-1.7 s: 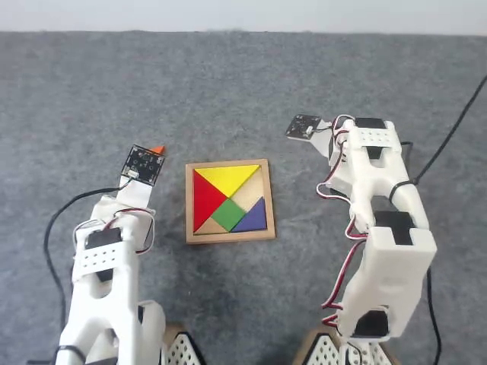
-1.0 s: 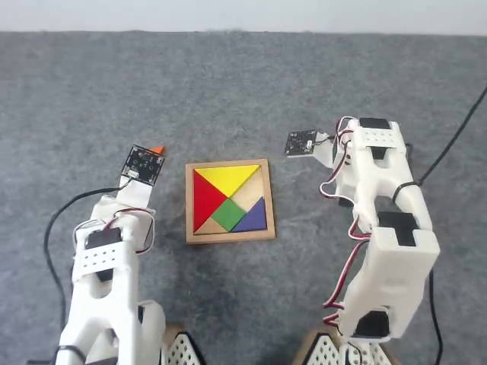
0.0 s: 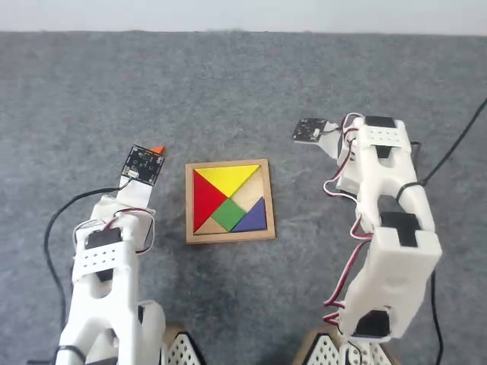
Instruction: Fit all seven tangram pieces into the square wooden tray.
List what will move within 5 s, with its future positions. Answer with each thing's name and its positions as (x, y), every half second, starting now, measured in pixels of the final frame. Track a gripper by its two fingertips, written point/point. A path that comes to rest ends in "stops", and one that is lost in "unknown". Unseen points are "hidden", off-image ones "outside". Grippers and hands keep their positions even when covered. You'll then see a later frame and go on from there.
right gripper: (350, 194)/(357, 180) (317, 194)/(326, 183) (284, 195)/(294, 185) (251, 195)/(263, 187) (243, 200)/(255, 190) (243, 200)/(254, 190) (242, 201)/(256, 189) (241, 187)/(257, 175) (252, 189)/(266, 176) (242, 200)/(254, 187) (237, 192)/(250, 180)

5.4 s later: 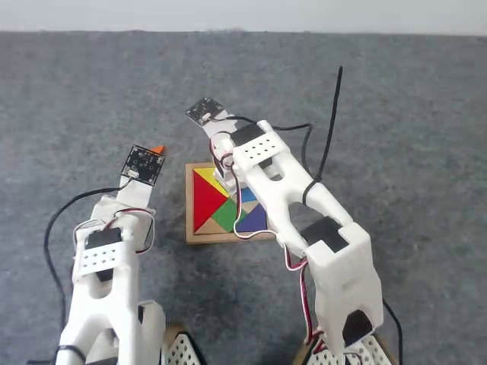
small blue triangle: (248, 194) (250, 198) (250, 201) (251, 204) (252, 204) (253, 205) hidden hidden (253, 205) hidden hidden
right gripper: (240, 189)/(253, 177) (242, 191)/(255, 179) (241, 194)/(254, 182) (242, 196)/(255, 183) (249, 190)/(261, 177) (253, 195)/(263, 181) (252, 215)/(258, 197) (250, 215)/(255, 197) (250, 207)/(257, 191) (258, 207)/(263, 190) (262, 215)/(264, 197)

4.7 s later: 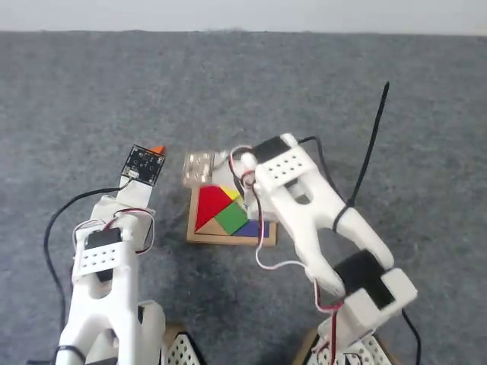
right gripper: (263, 209)/(266, 192) (262, 218)/(262, 201) (260, 217)/(259, 199) (258, 213)/(259, 197) (253, 211)/(257, 195) (244, 216)/(249, 200) (243, 213)/(247, 198) (249, 209)/(251, 195) (261, 211)/(257, 197) (268, 211)/(260, 198) (285, 207)/(275, 193)

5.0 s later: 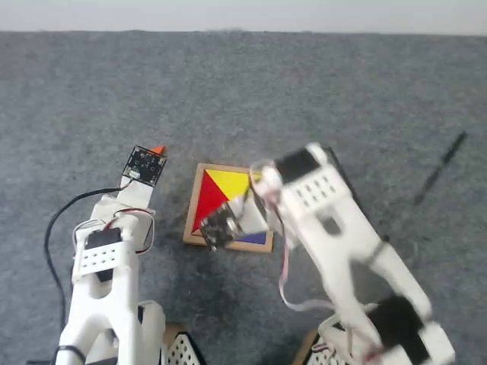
square wooden tray: (231, 208) (231, 208) (231, 208) (231, 207) (233, 205) (236, 200) (239, 195) stops
large red triangle: (209, 202) (209, 202) (209, 202) (209, 202) (211, 197) (216, 189) (220, 182) stops
large yellow triangle: (236, 183) (236, 183) (236, 183) (236, 183) (239, 181) (247, 179) (253, 176) stops
green square: (229, 222) (229, 222) (229, 222) (229, 221) (229, 218) (229, 212) (230, 207) stops
medium purple triangle: (253, 233) hidden hidden hidden hidden hidden (246, 225) stops
small tan triangle: (209, 230) (209, 230) (209, 230) (209, 230) (208, 225) (208, 214) (208, 206) stops
right gripper: (285, 207)/(275, 193) (283, 208)/(271, 191) (281, 210)/(267, 191) (278, 210)/(262, 192) (276, 209)/(260, 193) (276, 206)/(262, 189) (276, 204)/(263, 186) (277, 202)/(265, 184) (287, 198)/(279, 180) (319, 207)/(323, 188) (321, 222)/(334, 210)

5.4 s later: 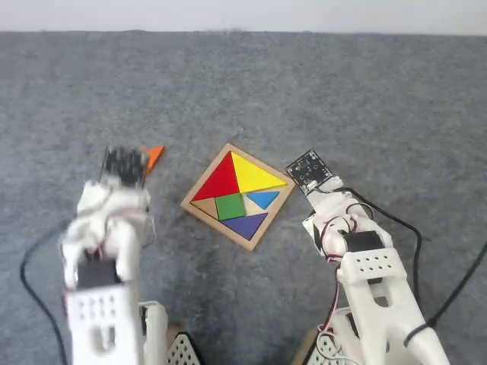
square wooden tray: (239, 195) (239, 195) (239, 195) (239, 195) (239, 195) (239, 195) (239, 195) (240, 195) (240, 195) (242, 189) (245, 183)
small blue triangle: (263, 198) (263, 198) (263, 198) hidden hidden hidden hidden hidden hidden hidden (271, 168)
large yellow triangle: (253, 176) (253, 176) (253, 176) (253, 176) (253, 176) (253, 176) (253, 176) (254, 176) (255, 176) (252, 169) (249, 160)
green square: (230, 207) (230, 207) (230, 207) (230, 207) (230, 207) (230, 207) (230, 207) (231, 206) (231, 206) (235, 202) (240, 196)
medium purple triangle: (246, 225) (246, 225) (246, 225) (246, 225) (246, 225) (246, 225) (246, 225) (246, 224) (247, 224) (253, 216) (262, 207)
small tan triangle: (208, 206) (208, 206) (208, 206) (208, 206) (208, 206) (208, 206) (208, 206) (209, 205) (209, 205) (214, 204) (220, 203)
left gripper: (119, 200)/(140, 204) (127, 174)/(155, 184) (128, 167)/(160, 179) (127, 171)/(158, 184) (134, 182)/(163, 190) (138, 190)/(166, 197) (153, 206)/(179, 214) (161, 208)/(187, 215) (174, 203)/(203, 208) (177, 200)/(204, 203) (176, 197)/(201, 199)
right gripper: (322, 221)/(336, 210) (325, 221)/(340, 212) (310, 212)/(327, 204) (265, 203)/(284, 193) (254, 204)/(278, 189) (256, 206)/(279, 185) (259, 207)/(281, 183) (262, 206)/(282, 180) (263, 205)/(282, 179) (276, 194)/(299, 163) (293, 181)/(319, 143)

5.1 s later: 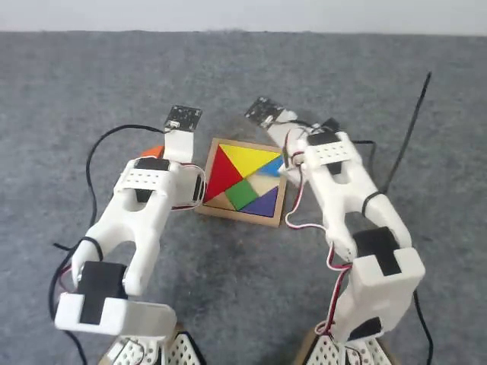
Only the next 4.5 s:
square wooden tray: (245, 182) (245, 182) (244, 182) (257, 170) (262, 166) (262, 166) (263, 165) (265, 163) (267, 148) (291, 123)
small blue triangle: (271, 168) (266, 171) hidden hidden (281, 151) hidden hidden hidden (281, 130) (306, 109)
large red triangle: (221, 175) (221, 175) (221, 175) (233, 168) (238, 165) (238, 165) (239, 164) (241, 163) (243, 153) (272, 128)
large yellow triangle: (248, 158) (248, 158) (247, 158) (255, 148) (258, 144) (258, 144) (258, 143) (259, 142) (257, 128) (281, 104)
green square: (241, 195) (241, 195) (240, 195) (256, 183) (263, 179) (263, 179) (263, 178) (266, 175) (271, 159) (299, 131)
medium purple triangle: (263, 205) (263, 205) (263, 205) (280, 189) (287, 182) (287, 182) (287, 182) (288, 181) (293, 161) (320, 130)
small tan triangle: (221, 202) (221, 202) (220, 202) (238, 194) (245, 190) (245, 190) (246, 189) (249, 188) (257, 175) (290, 146)
left gripper: (176, 196)/(201, 198) (176, 196)/(201, 198) (176, 196)/(201, 198) (177, 196)/(202, 201) (178, 198)/(203, 204) (177, 202)/(202, 207) (210, 198)/(234, 200) (219, 192)/(243, 193) (221, 182)/(245, 183) (220, 191)/(243, 193)
right gripper: (296, 178)/(323, 139) (288, 171)/(311, 138) (259, 184)/(281, 147) (278, 163)/(297, 126) (285, 159)/(302, 123) (282, 167)/(296, 135) (284, 164)/(298, 131) (284, 164)/(298, 131) (289, 148)/(305, 116) (333, 111)/(358, 84)

